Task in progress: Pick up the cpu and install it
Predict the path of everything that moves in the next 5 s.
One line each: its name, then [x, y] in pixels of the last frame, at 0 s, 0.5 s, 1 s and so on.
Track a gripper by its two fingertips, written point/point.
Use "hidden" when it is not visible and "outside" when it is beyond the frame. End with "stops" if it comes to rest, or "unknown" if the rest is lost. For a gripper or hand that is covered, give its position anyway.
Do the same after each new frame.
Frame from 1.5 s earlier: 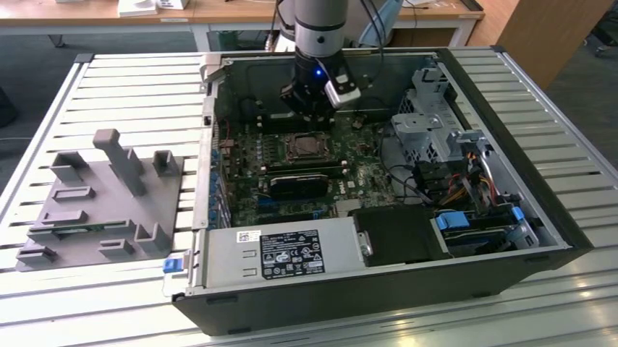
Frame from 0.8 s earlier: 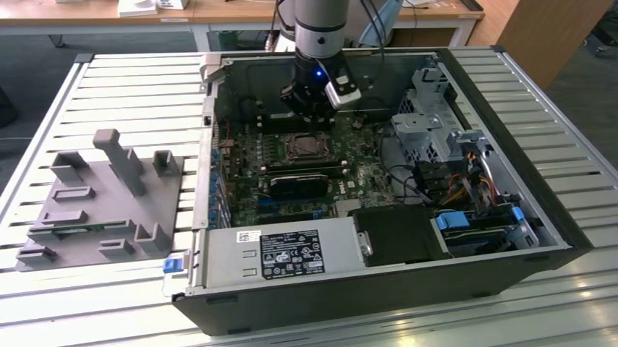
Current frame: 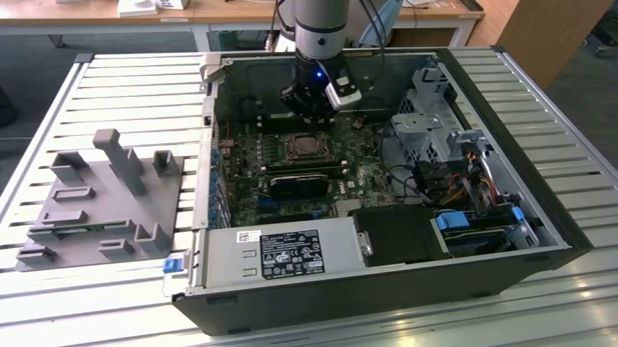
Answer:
gripper: [314, 138]/[314, 138] [314, 139]/[314, 139] [315, 140]/[314, 140] [315, 141]/[315, 141] [315, 144]/[315, 144] [316, 140]/[315, 140] [316, 134]/[316, 134] [317, 135]/[316, 135] [318, 140]/[318, 140] [319, 146]/[319, 146] [320, 150]/[320, 150]

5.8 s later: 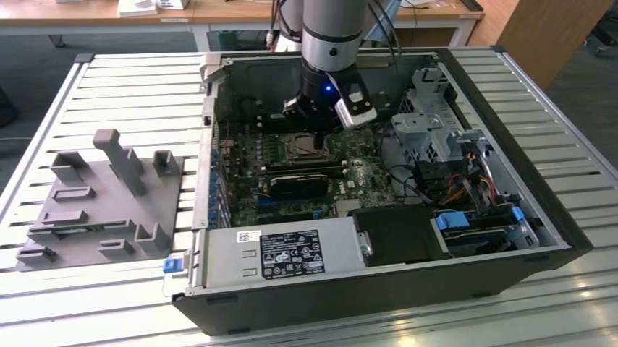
gripper: [319, 154]/[319, 154] [317, 157]/[317, 157] [308, 159]/[308, 159] [307, 161]/[307, 161] [304, 163]/[304, 163] [302, 165]/[301, 165] [301, 168]/[301, 168] [301, 170]/[300, 170] [298, 169]/[298, 169] [294, 169]/[294, 169] [291, 169]/[291, 169]

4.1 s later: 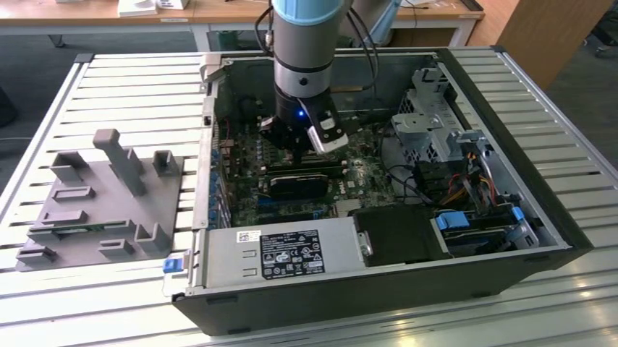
gripper: [298, 169]/[297, 169] [293, 169]/[293, 169] [291, 168]/[290, 168] [290, 166]/[289, 166] [289, 167]/[288, 167] [288, 166]/[287, 166] [288, 163]/[287, 163] [288, 159]/[287, 159] [288, 156]/[287, 156] [291, 154]/[290, 154] [297, 152]/[296, 152]

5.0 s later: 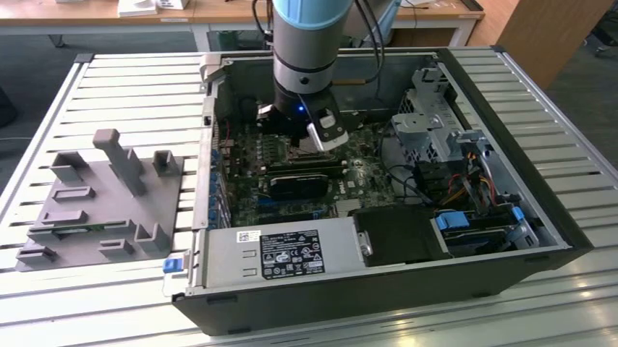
gripper: [297, 152]/[296, 152] [299, 148]/[299, 148] [303, 149]/[303, 149] [304, 154]/[304, 154] [304, 159]/[304, 159] [299, 163]/[299, 163] [294, 166]/[294, 166] [294, 169]/[293, 169] stops

